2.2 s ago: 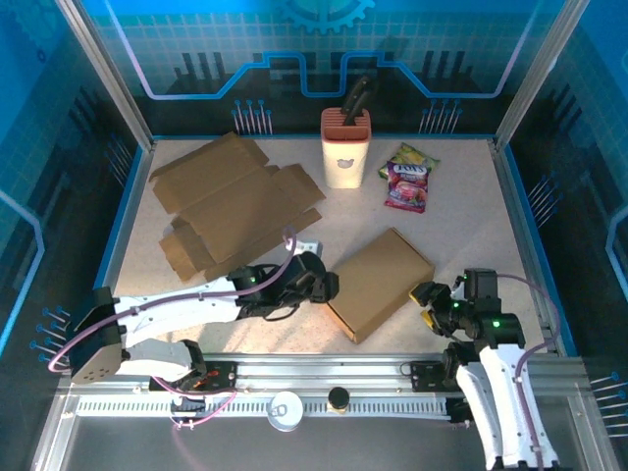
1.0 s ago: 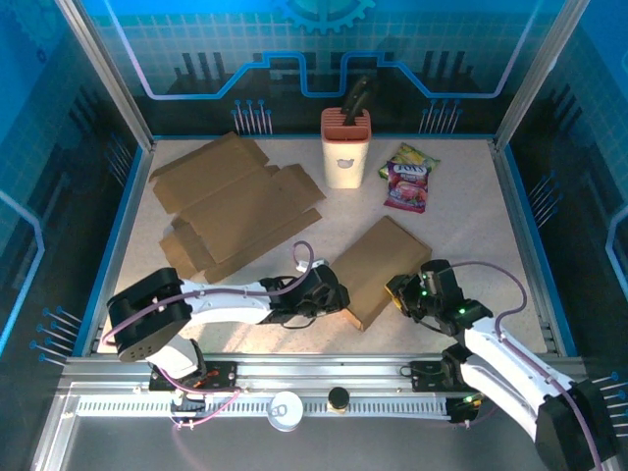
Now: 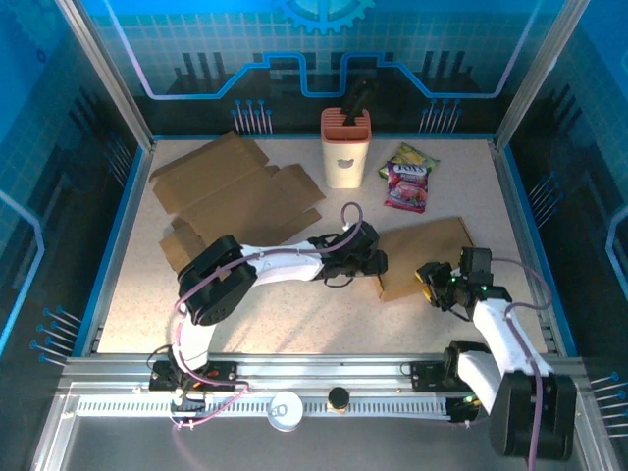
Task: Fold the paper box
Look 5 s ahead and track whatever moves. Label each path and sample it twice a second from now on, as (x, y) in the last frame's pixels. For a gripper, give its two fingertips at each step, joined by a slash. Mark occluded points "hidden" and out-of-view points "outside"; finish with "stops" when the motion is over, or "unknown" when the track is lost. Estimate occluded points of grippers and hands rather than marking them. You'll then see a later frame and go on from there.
brown cardboard box with flaps: (234, 206) (234, 206) (234, 206) (237, 211) (240, 220) (243, 229) (243, 228) (242, 222) (244, 214) (253, 214) (245, 202)
robot's left gripper: (368, 266)/(382, 265) (322, 243)/(341, 240) (220, 240)/(234, 230) (241, 271)/(253, 264) (247, 282)/(258, 275) (247, 282)/(259, 275) (247, 282)/(259, 276) (250, 275)/(268, 271) (256, 265)/(278, 274) (249, 260)/(264, 268) (256, 258)/(257, 259)
robot's right gripper: (418, 274)/(424, 288) (425, 249)/(433, 266) (359, 263)/(375, 270) (330, 245)/(346, 253) (315, 217)/(328, 226) (317, 212)/(328, 221) (318, 214)/(320, 216) (320, 209)/(320, 209) (321, 200)/(321, 200) (329, 198)/(329, 198) (341, 188)/(349, 200)

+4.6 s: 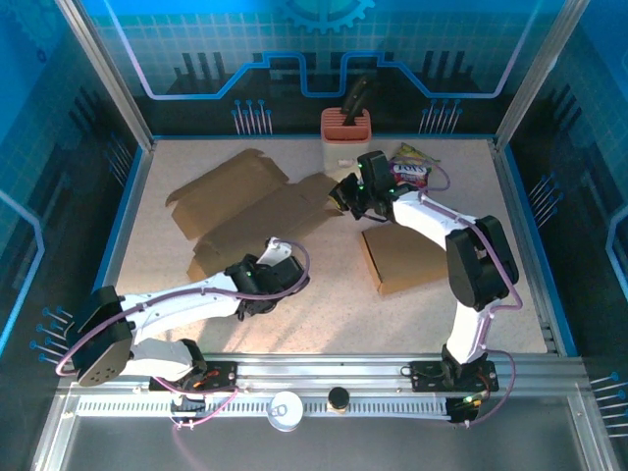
brown cardboard box with flaps: (254, 214) (242, 199) (264, 194) (270, 194) (270, 194) (272, 198) (294, 208) (308, 192) (296, 206) (308, 216) (295, 230)
robot's left gripper: (251, 261)/(259, 266) (256, 257)/(257, 257) (265, 251)/(265, 251) (269, 249)/(269, 249) (269, 249)/(269, 249) (245, 236)/(268, 246) (185, 223)/(219, 221) (171, 227)/(205, 223) (175, 238)/(208, 235) (185, 244)/(214, 240) (187, 244)/(216, 240)
robot's right gripper: (331, 198)/(331, 198) (342, 188)/(352, 203) (293, 216)/(305, 228) (293, 217)/(298, 222) (295, 219)/(298, 221) (298, 221)/(298, 221) (305, 213)/(305, 213) (305, 160)/(305, 160) (280, 177)/(280, 177) (286, 196)/(286, 196) (285, 201)/(285, 201)

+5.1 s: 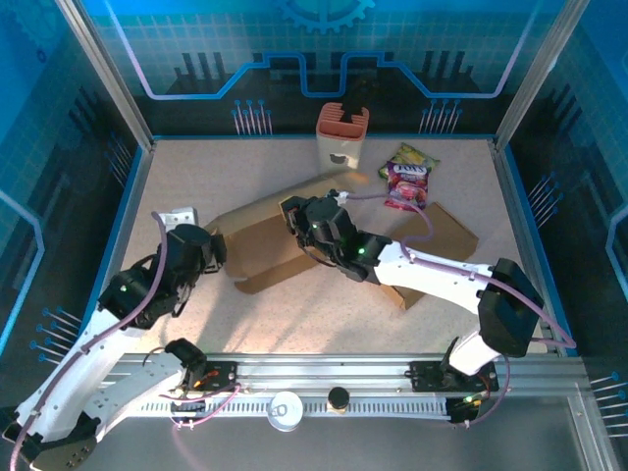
closed brown cardboard box: (419, 255) (422, 256) (433, 252) (439, 251) (439, 251) (443, 251) stops
brown cardboard box with flaps: (292, 233) (289, 260) (295, 252) (299, 247) (302, 244) (305, 242) (307, 242) stops
robot's left gripper: (185, 243)/(214, 239) (176, 247)/(204, 240) (182, 254)/(202, 245) (187, 260)/(200, 254) (190, 252)/(205, 245) (206, 247)/(221, 242) (216, 250)/(232, 246) (225, 252)/(242, 248) (230, 254)/(249, 251) (240, 256)/(259, 255) (240, 258)/(257, 258)

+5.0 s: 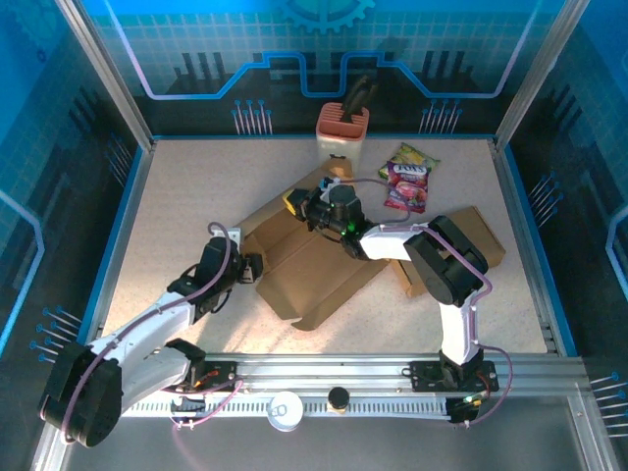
brown cardboard box with flaps: (310, 245) (311, 245) (311, 244) (310, 241) (310, 239) (309, 240) (297, 247) (302, 237) (306, 227) (309, 223) (311, 223)
robot's left gripper: (240, 258)/(257, 258) (243, 251)/(259, 252) (245, 247)/(259, 247) (246, 241)/(259, 241) (248, 239)/(251, 239) (248, 238)/(249, 238) (230, 222)/(231, 222) (238, 214)/(238, 213) (245, 206)/(246, 206) (251, 203)/(252, 203) (253, 203)/(253, 203)
robot's right gripper: (285, 198)/(285, 198) (286, 199)/(286, 199) (288, 198)/(288, 198) (290, 195)/(290, 195) (292, 193)/(292, 193) (290, 193)/(291, 200) (304, 177)/(311, 192) (377, 156)/(384, 165) (386, 171)/(392, 174) (376, 164)/(383, 162) (361, 166)/(369, 159)

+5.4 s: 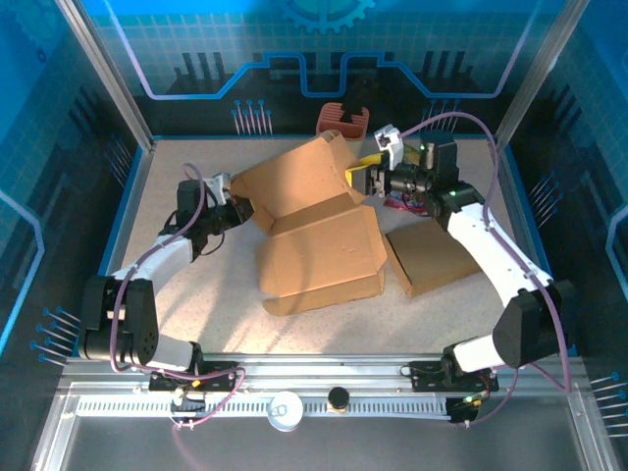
brown cardboard box with flaps: (312, 223) (315, 222) (318, 221) (321, 221) (322, 222) (320, 229) (318, 239) (317, 242) (317, 244) (315, 246) (310, 251)
robot's left gripper: (253, 205)/(254, 205) (255, 206)/(255, 206) (254, 206)/(255, 206) (255, 208)/(255, 207) (255, 206)/(256, 206) (256, 207)/(257, 206) (254, 210)/(255, 210) (256, 228)/(260, 226) (257, 228)/(261, 226) (259, 226)/(259, 225) (247, 227)/(264, 221)
robot's right gripper: (347, 173)/(358, 165) (342, 169)/(354, 160) (344, 166)/(356, 158) (352, 153)/(352, 153) (351, 150)/(356, 147) (360, 151)/(361, 151) (353, 160)/(353, 160) (342, 177)/(342, 177) (342, 177)/(342, 177) (342, 179)/(343, 179) (344, 190)/(344, 190)

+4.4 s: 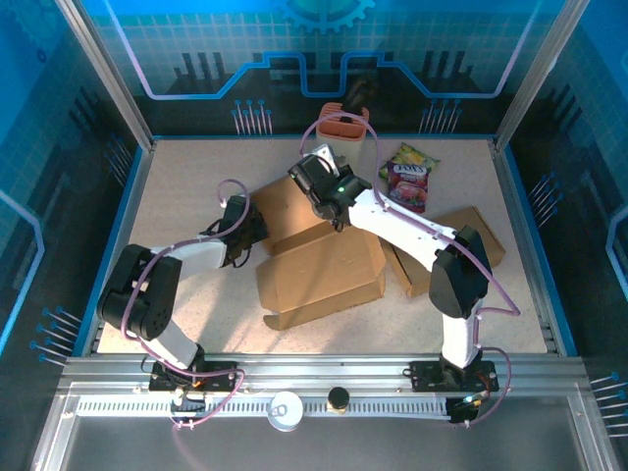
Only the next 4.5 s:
brown cardboard box with flaps: (316, 245) (311, 250) (306, 255) (301, 254) (296, 244) (291, 235) (287, 231) (287, 237) (287, 244) (289, 246)
robot's left gripper: (259, 226)/(259, 226) (249, 225)/(264, 220) (242, 236)/(265, 228) (235, 230)/(259, 221) (252, 241)/(276, 235) (233, 267)/(254, 263) (212, 286)/(225, 281) (237, 278)/(246, 271) (248, 270)/(257, 264) (250, 259)/(260, 253)
robot's right gripper: (342, 178)/(342, 178) (343, 187)/(343, 187) (344, 192)/(344, 192) (350, 203)/(350, 203) (363, 235)/(363, 235) (353, 269)/(353, 269) (338, 276)/(338, 276) (329, 294)/(329, 294) (311, 281)/(326, 301) (282, 235)/(309, 237)

